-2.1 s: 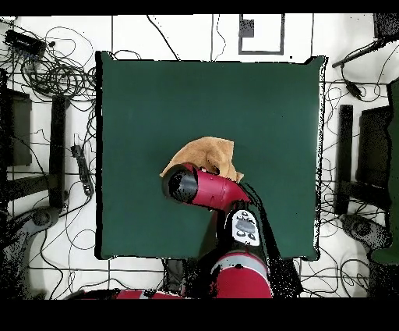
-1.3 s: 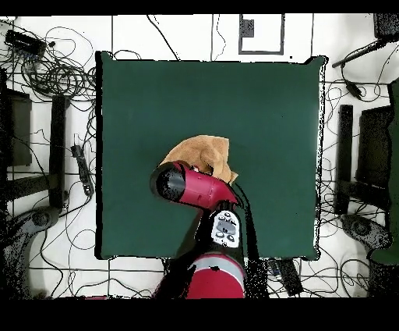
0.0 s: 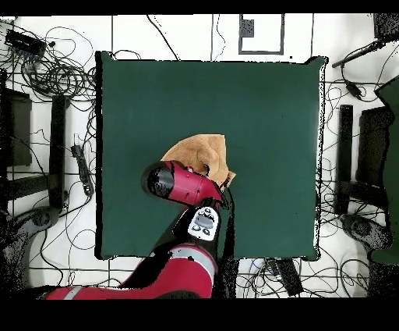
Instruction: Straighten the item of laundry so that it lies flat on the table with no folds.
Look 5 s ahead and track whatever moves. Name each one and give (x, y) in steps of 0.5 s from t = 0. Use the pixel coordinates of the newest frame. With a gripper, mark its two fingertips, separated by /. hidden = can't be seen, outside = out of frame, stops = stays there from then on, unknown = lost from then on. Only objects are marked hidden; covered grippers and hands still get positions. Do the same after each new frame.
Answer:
tan towel: (194, 169) (193, 168) (192, 167) (191, 165) (191, 165) (211, 165) (237, 175) (235, 175) (233, 175) (231, 174) (219, 168)
gripper: (184, 169)/(184, 169) (184, 167)/(184, 167) (182, 165)/(182, 165) (181, 163)/(181, 163) (183, 162)/(183, 162) (204, 161)/(204, 161) (228, 172)/(228, 172) (223, 172)/(223, 172) (221, 172)/(221, 172) (219, 172)/(219, 172) (207, 166)/(207, 166)

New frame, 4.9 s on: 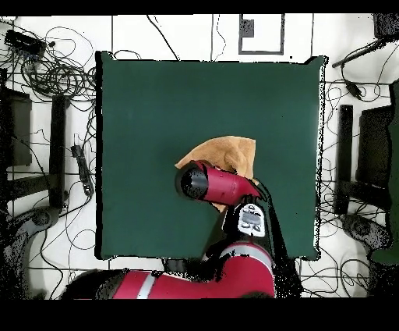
tan towel: (221, 169) (212, 162) (203, 154) stops
gripper: (210, 167)/(210, 167) (198, 158)/(198, 158) (192, 151)/(192, 151) (190, 148)/(190, 148) (190, 148)/(190, 148) (190, 148)/(190, 148) (191, 148)/(191, 148) (191, 148)/(191, 148) (189, 146)/(200, 149) (189, 146)/(201, 150) (199, 154)/(210, 158)

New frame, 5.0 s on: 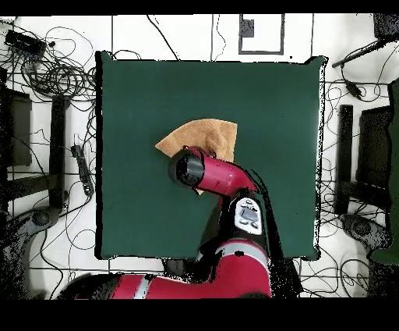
tan towel: (201, 152) (224, 168) (235, 175) (241, 179) (255, 188) (256, 189) (254, 188) (254, 188) (253, 188) (252, 187) (249, 185)
gripper: (195, 151)/(206, 155) (221, 170)/(232, 174) (233, 179)/(244, 182) (235, 180)/(246, 183) (252, 191)/(262, 194) (252, 193)/(262, 194) (250, 193)/(261, 194) (249, 192)/(261, 192) (248, 192)/(260, 191) (244, 189)/(256, 190) (243, 187)/(255, 189)

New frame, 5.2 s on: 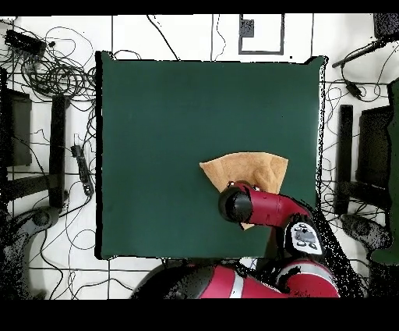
tan towel: (247, 184) (241, 181) (233, 177) (224, 171) (220, 168) stops
gripper: (240, 185)/(252, 187) (235, 182)/(246, 185) (226, 177)/(238, 180) (217, 172)/(228, 175) (212, 167)/(223, 171) (212, 167)/(223, 171) (212, 166)/(223, 171) (212, 166)/(223, 171) (210, 167)/(220, 172) (202, 158)/(213, 163) (189, 153)/(200, 158)

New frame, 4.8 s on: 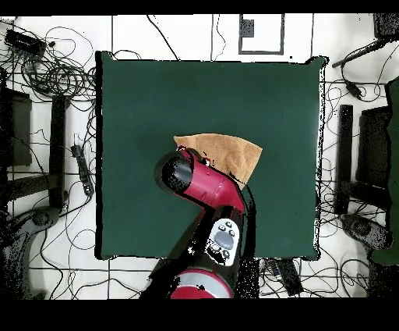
tan towel: (218, 166) (218, 166) (220, 167) (223, 167) (223, 168) (231, 178) (241, 193) (244, 199) stops
gripper: (192, 153)/(203, 158) (193, 157)/(203, 163) (218, 171)/(228, 178) (223, 174)/(232, 181) (221, 175)/(231, 181) (228, 189)/(238, 194) (240, 210)/(250, 214) (239, 213)/(249, 216) (236, 212)/(247, 214) stops

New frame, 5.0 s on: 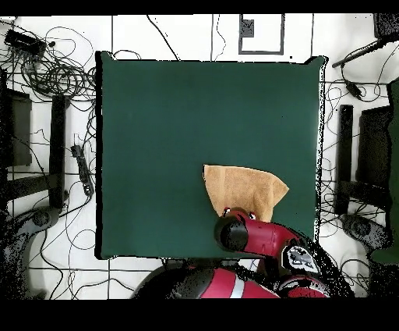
tan towel: (244, 201) (244, 201) (244, 201) (244, 201) (245, 200) (245, 200) (245, 202) (248, 208) stops
gripper: (236, 211)/(248, 213) (236, 211)/(248, 213) (236, 211)/(247, 214) (236, 211)/(247, 215) (236, 211)/(246, 215) (235, 211)/(246, 216) (236, 213)/(247, 216) (243, 221)/(255, 223) stops

